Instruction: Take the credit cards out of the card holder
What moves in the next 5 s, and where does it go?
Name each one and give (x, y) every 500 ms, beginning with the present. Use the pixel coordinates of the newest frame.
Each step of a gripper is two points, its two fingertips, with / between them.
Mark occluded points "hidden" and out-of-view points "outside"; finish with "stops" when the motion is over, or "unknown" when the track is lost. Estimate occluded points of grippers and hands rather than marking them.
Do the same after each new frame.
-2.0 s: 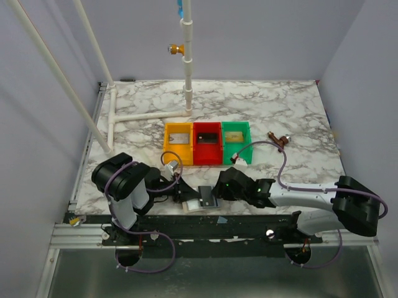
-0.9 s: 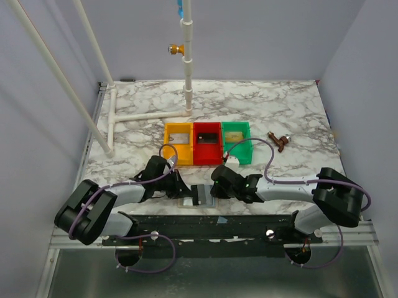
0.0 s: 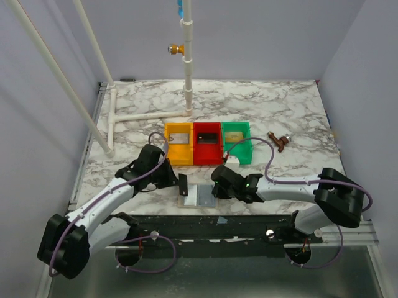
black credit card: (183, 184) (185, 156) hidden hidden hidden hidden hidden hidden hidden hidden (207, 138)
robot's left gripper: (180, 183)/(180, 183) (182, 155)/(182, 155) (196, 122)/(196, 122) (206, 126)/(206, 126) (209, 136)/(209, 136) (207, 140)/(207, 140) (207, 136)/(207, 136) (206, 136)/(206, 136) (204, 132)/(206, 139) (204, 125)/(207, 134) (178, 128)/(190, 134)
robot's right gripper: (214, 191)/(217, 192) (211, 183)/(217, 183) (226, 164)/(239, 166) (246, 162)/(261, 166) (249, 163)/(263, 167) (249, 164)/(264, 168) (249, 164)/(264, 169) (248, 165)/(263, 169) (247, 166)/(262, 170) (241, 168)/(257, 171) (220, 180)/(233, 180)

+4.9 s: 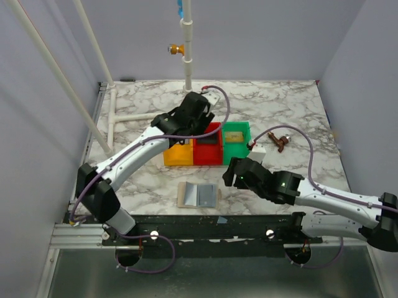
robot's left gripper: (187, 121)/(199, 128) (164, 162)/(177, 163) (173, 180)/(184, 180) (176, 180)/(186, 180) (177, 180)/(187, 180) (176, 181)/(186, 181) (179, 186)/(186, 186) (188, 192)/(196, 192) (187, 197)/(190, 196) stops
robot's right gripper: (224, 176)/(238, 177) (200, 193)/(210, 191) (196, 196)/(207, 194) (200, 196)/(209, 195) (201, 195)/(205, 195) (195, 195)/(199, 194) (196, 186)/(201, 186) (206, 184)/(211, 184) (203, 184)/(209, 184) (200, 188)/(206, 186) (196, 190)/(198, 190)

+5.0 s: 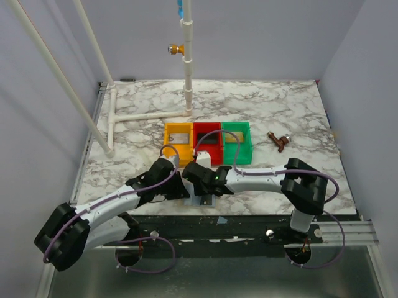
card holder with clear sleeves: (197, 195) (197, 195) (199, 194) (201, 194) (201, 193) (201, 193) (202, 193) (201, 193) (202, 189) (204, 187) (205, 185)
robot's left gripper: (189, 195)/(189, 195) (190, 191)/(190, 191) (194, 199)/(194, 199) (195, 201)/(195, 201) (194, 198)/(194, 198) (193, 199)/(193, 199) (194, 189)/(194, 189) (191, 192)/(191, 192) (197, 190)/(197, 190) (205, 187)/(205, 187) (196, 176)/(196, 176)
robot's right gripper: (196, 190)/(198, 190) (194, 192)/(196, 192) (199, 190)/(200, 190) (198, 189)/(199, 189) (202, 185)/(212, 185) (203, 190)/(209, 190) (193, 185)/(198, 185) (185, 183)/(197, 183) (188, 177)/(202, 178) (198, 172)/(214, 174) (195, 190)/(205, 189)

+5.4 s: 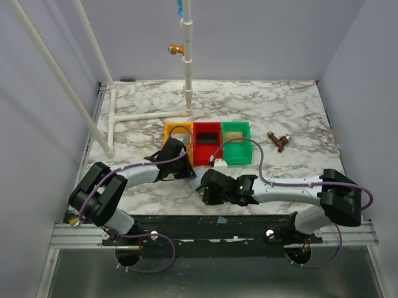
robot's left gripper: (195, 175)/(195, 175) (194, 179)/(194, 179) (197, 187)/(197, 187) (204, 181)/(205, 181) (204, 182)/(206, 182) (203, 183)/(207, 183) (203, 183)/(207, 183) (203, 183)/(207, 183) (201, 181)/(206, 182) stops
robot's right gripper: (204, 199)/(207, 199) (217, 197)/(218, 197) (226, 188)/(228, 188) (219, 186)/(220, 186) (215, 184)/(218, 184) (215, 184)/(219, 184) (216, 185)/(221, 185) stops

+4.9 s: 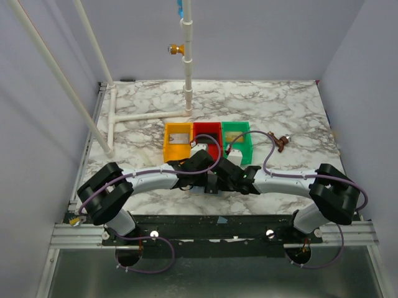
robot's left gripper: (199, 180)/(204, 181) (199, 180)/(205, 181) (199, 184)/(204, 184) (206, 185)/(209, 185) (204, 184)/(207, 184) (206, 185)/(206, 185) (206, 185)/(206, 185) (204, 184)/(204, 184) stops

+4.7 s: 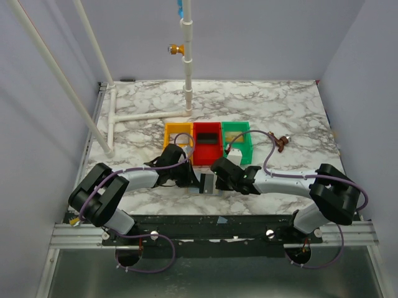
black credit card: (206, 183) (208, 185) (202, 184) (197, 177) (195, 160) hidden hidden hidden hidden hidden hidden
robot's left gripper: (201, 185)/(201, 185) (202, 187)/(202, 187) (197, 186)/(197, 186) (190, 182)/(190, 182) (190, 165)/(190, 165) (199, 135)/(199, 135) (198, 131)/(198, 131) (204, 134)/(204, 134) (204, 138)/(204, 138) stops
robot's right gripper: (217, 183)/(222, 183) (218, 183)/(223, 183) (218, 183)/(223, 183) (218, 183)/(223, 183) (216, 176)/(223, 176) (227, 158)/(235, 160) (244, 159)/(253, 162) (245, 161)/(254, 164) stops

